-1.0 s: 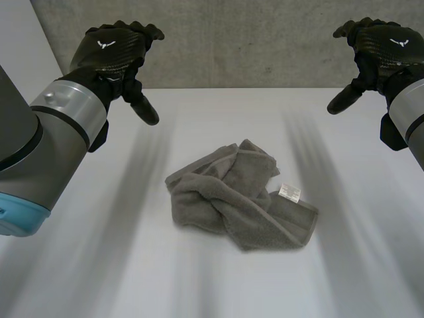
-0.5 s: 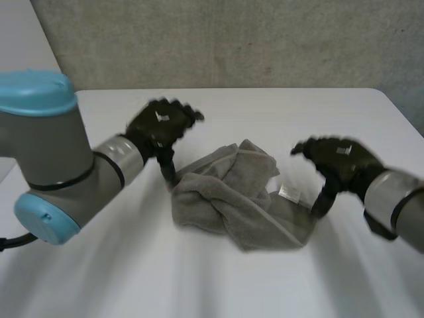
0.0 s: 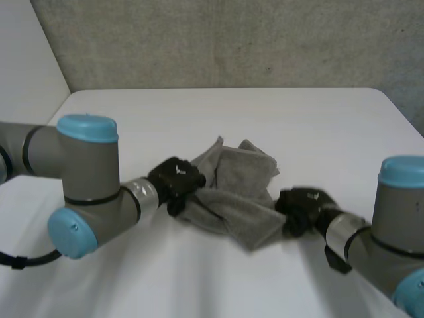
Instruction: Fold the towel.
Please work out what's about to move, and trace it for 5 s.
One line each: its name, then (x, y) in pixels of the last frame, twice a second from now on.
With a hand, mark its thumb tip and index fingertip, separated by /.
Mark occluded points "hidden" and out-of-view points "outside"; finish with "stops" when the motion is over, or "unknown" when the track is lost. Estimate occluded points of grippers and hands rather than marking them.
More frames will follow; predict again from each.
gray towel: (236, 195) (207, 45) (199, 174) (199, 188) (199, 191) (199, 192) (217, 171) (227, 169) (201, 50) (197, 124) (209, 164)
left black robot hand: (174, 211)/(201, 184) (107, 20)/(117, 5) (137, 225)/(159, 186) (143, 205)/(177, 159) (138, 205)/(182, 169) (132, 199)/(173, 177) (106, 164)/(140, 141) (91, 159)/(115, 136) outside (96, 151)/(111, 123) (56, 176)/(78, 140)
right black robot hand: (292, 233)/(279, 209) (328, 20)/(312, 8) (292, 210)/(259, 178) (294, 225)/(260, 192) (295, 231)/(260, 198) (294, 234)/(261, 202) (322, 159)/(298, 135) (332, 121)/(311, 103) outside (299, 141)/(276, 115) (338, 184)/(299, 150)

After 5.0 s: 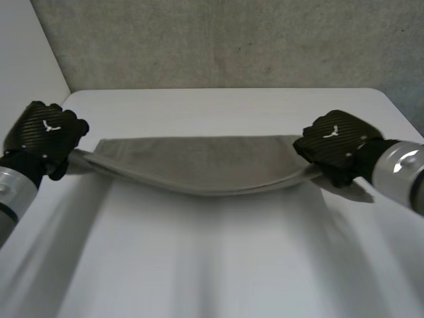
gray towel: (209, 164) (211, 176) (206, 174) (209, 173) (221, 174) (215, 180) (213, 182) (213, 182) (211, 183) (217, 186) (223, 189)
left black robot hand: (56, 176)/(78, 140) (97, 164)/(118, 135) (110, 164)/(133, 117) (103, 193)/(132, 139) (104, 199)/(134, 146) (104, 199)/(133, 145) (134, 195)/(164, 137) (198, 186)/(215, 128) (157, 180)/(156, 128) (152, 186)/(156, 129) (148, 193)/(155, 130)
right black robot hand: (338, 184)/(299, 150) (316, 150)/(286, 127) (304, 158)/(273, 124) (324, 186)/(300, 151) (339, 171)/(322, 145) (246, 184)/(222, 153) (278, 214)/(248, 176) (286, 225)/(258, 191) (282, 218)/(256, 185) (271, 199)/(247, 168) (260, 180)/(238, 150)

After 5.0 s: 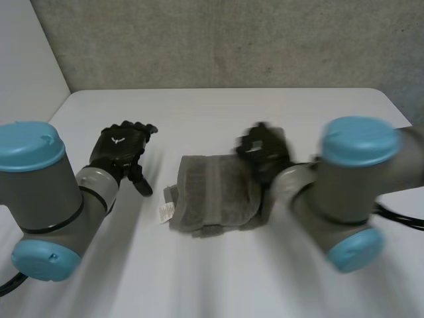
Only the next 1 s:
gray towel: (223, 189) (218, 192) (213, 195)
left black robot hand: (148, 193)/(155, 130) (164, 204)/(173, 144) (180, 215)/(190, 158)
right black robot hand: (260, 180)/(238, 150) (256, 196)/(232, 158) (253, 213)/(225, 166)

